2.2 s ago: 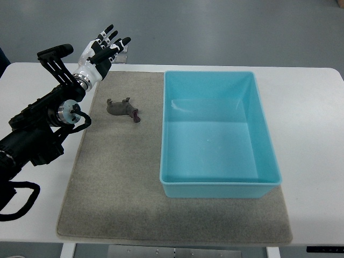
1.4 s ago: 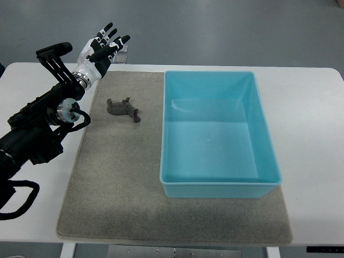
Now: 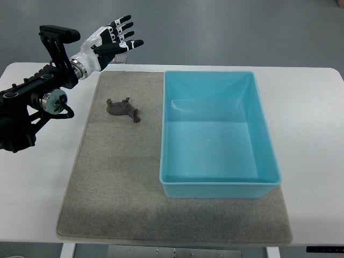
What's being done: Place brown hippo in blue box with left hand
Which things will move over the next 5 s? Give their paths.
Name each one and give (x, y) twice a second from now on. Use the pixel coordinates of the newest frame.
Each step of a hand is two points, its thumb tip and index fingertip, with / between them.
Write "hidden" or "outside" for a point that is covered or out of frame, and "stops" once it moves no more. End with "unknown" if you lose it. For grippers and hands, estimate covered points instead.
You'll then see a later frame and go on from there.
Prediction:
brown toy hippo: (124, 110) (124, 110) (124, 110) (124, 110) (124, 110) (123, 110) (121, 112) (124, 104) (142, 79) (166, 78) (188, 90)
left robot hand: (142, 42)/(130, 17) (152, 84)/(156, 44) (134, 110)/(154, 74) (122, 120)/(147, 89) (118, 124)/(143, 96) (117, 126)/(140, 102) (121, 118)/(130, 110) (124, 110)/(133, 102) (142, 85)/(151, 76) (166, 85)/(177, 75) (188, 97)/(200, 87)

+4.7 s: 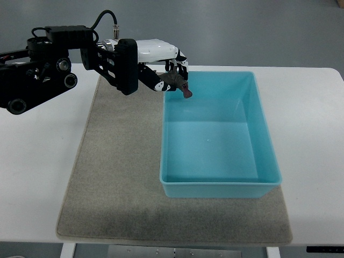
brown toy hippo: (174, 82) (195, 94) (212, 109) (218, 130) (225, 150) (222, 154) (219, 157) stops
left robot hand: (175, 89)/(186, 78) (195, 101)/(207, 92) (213, 117)/(226, 108) (211, 126)/(234, 107) (210, 135)/(243, 106) (191, 102)/(214, 62) (170, 69)/(181, 23) (141, 37)/(131, 10) (119, 17)/(97, 6) (107, 15)/(92, 15) (103, 17)/(95, 18)

